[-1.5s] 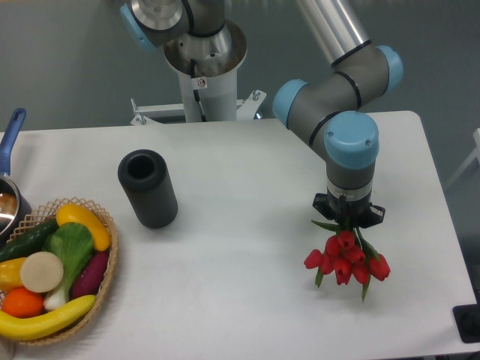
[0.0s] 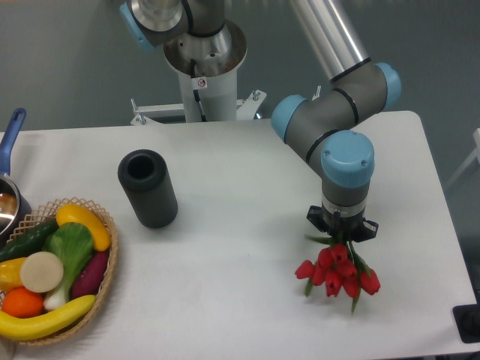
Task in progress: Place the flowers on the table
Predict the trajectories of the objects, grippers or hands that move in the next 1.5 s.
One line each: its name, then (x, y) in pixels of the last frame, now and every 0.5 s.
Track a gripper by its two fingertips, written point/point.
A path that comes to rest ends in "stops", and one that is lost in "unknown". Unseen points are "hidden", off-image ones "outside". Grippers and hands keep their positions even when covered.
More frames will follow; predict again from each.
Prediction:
red tulip bouquet: (339, 268) (327, 272) stops
black robot gripper: (337, 240)/(347, 241) (326, 236)/(357, 243) (329, 225)/(377, 236) (339, 218)/(389, 227)

